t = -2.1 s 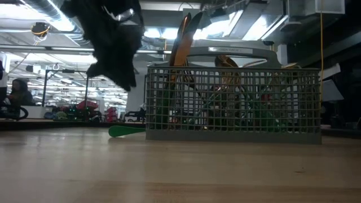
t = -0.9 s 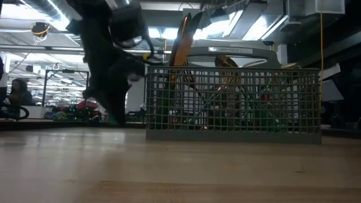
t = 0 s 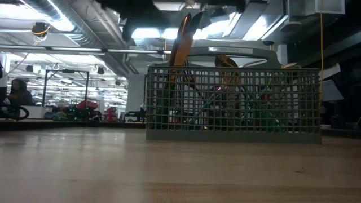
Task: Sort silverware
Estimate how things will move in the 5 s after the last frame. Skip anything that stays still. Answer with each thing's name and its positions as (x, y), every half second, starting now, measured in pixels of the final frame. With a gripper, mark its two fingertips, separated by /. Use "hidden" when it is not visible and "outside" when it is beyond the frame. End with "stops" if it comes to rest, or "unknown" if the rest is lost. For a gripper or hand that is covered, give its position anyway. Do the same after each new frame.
gold fork with green handle: (151, 12) (166, 8) (171, 7) (178, 5) (187, 7) (201, 31) (206, 54) (205, 75) (204, 83) stops
robot's left gripper: (169, 26)/(169, 26) (173, 14)/(173, 14) (173, 12)/(173, 12) (172, 15)/(173, 13) (166, 16)/(168, 8) (161, 13)/(163, 4) (161, 13)/(163, 4) (160, 19)/(163, 10) (159, 45)/(163, 38) (164, 80)/(169, 74) (183, 98)/(187, 92)
robot's right gripper: outside/(209, 0) outside outside outside outside outside (203, 17)/(202, 21) outside/(199, 1) (215, 10)/(215, 12) (275, 40)/(275, 43) (258, 54)/(257, 55)

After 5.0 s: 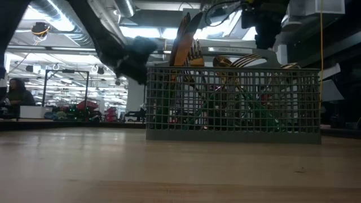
robot's left gripper: (183, 98)/(187, 92) (194, 116)/(198, 110) (198, 109)/(203, 103) (196, 109)/(201, 103) (192, 93)/(196, 86) (185, 89)/(189, 82) (171, 95)/(175, 90) (165, 98)/(169, 93) stops
robot's right gripper: (258, 54)/(257, 55) (255, 60)/(255, 62) (255, 60)/(254, 62) (249, 61)/(249, 62) (229, 74)/(229, 75) (218, 105)/(218, 106) (198, 103)/(198, 103) (198, 113)/(198, 113) (201, 126)/(201, 127) (200, 119)/(200, 120) (201, 120)/(203, 121)

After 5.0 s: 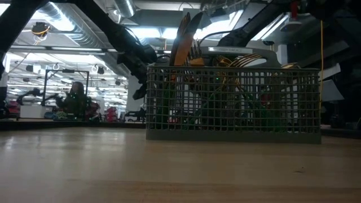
robot's left gripper: (164, 99)/(168, 94) (164, 99)/(168, 94) (164, 99)/(168, 94) (164, 99)/(168, 94) (164, 99)/(168, 94) (164, 99)/(168, 94) (164, 99)/(167, 94) (158, 78)/(161, 73) (146, 48)/(148, 42) (162, 35)/(164, 29) (166, 32)/(169, 27)
robot's right gripper: (201, 120)/(203, 121) (217, 122)/(221, 126) (215, 124)/(217, 127) (221, 125)/(223, 128) (217, 126)/(219, 127) (218, 132)/(219, 133) (218, 135)/(219, 135) (204, 117)/(204, 117) (184, 66)/(184, 66) (182, 42)/(182, 42) (181, 41)/(182, 41)

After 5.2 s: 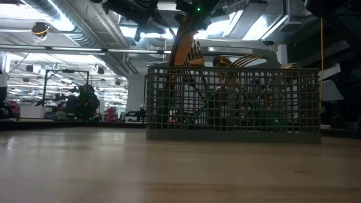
gold spoon with green handle: (180, 44) (180, 44) (180, 44) (184, 40) (196, 26) (225, 10) (251, 21) (246, 41) (249, 80) (253, 100) (253, 100)
robot's left gripper: (166, 32)/(169, 27) (175, 41)/(179, 37) (178, 39)/(178, 38) (178, 38)/(178, 38) (186, 31)/(187, 31) outside (243, 12)/(243, 12) (238, 35)/(239, 34) (238, 36)/(240, 34) (235, 27)/(239, 21) (188, 11)/(190, 6)
robot's right gripper: (180, 40)/(180, 40) (179, 40)/(179, 40) (179, 39)/(179, 39) (178, 39)/(180, 40) (205, 24)/(207, 25) (237, 7)/(239, 8) (246, 2)/(248, 5) (246, 3)/(248, 5) (246, 3)/(248, 5) (247, 2)/(248, 4) (264, 35)/(266, 37)

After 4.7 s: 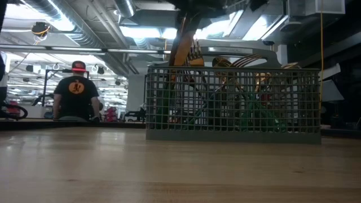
robot's left gripper: (220, 15)/(224, 8) (176, 18)/(178, 14) (167, 32)/(169, 29) (163, 36)/(166, 34) stops
robot's right gripper: (251, 6)/(252, 8) (270, 54)/(271, 56) (290, 105)/(291, 106) (288, 125)/(289, 125) (291, 129)/(291, 129) (290, 129)/(290, 129) (289, 132)/(290, 132) (286, 133)/(286, 132) (279, 126)/(279, 126) (283, 130)/(284, 130) (281, 130)/(281, 130)

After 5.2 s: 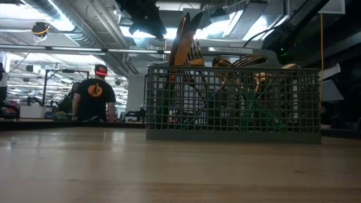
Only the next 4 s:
robot's right gripper: (280, 130)/(280, 129) (283, 130)/(283, 130) (285, 135)/(284, 134) (287, 138)/(286, 138) (287, 139)/(286, 139) (267, 129)/(267, 129) (253, 118)/(253, 118) (258, 125)/(258, 125) (262, 133)/(262, 132)

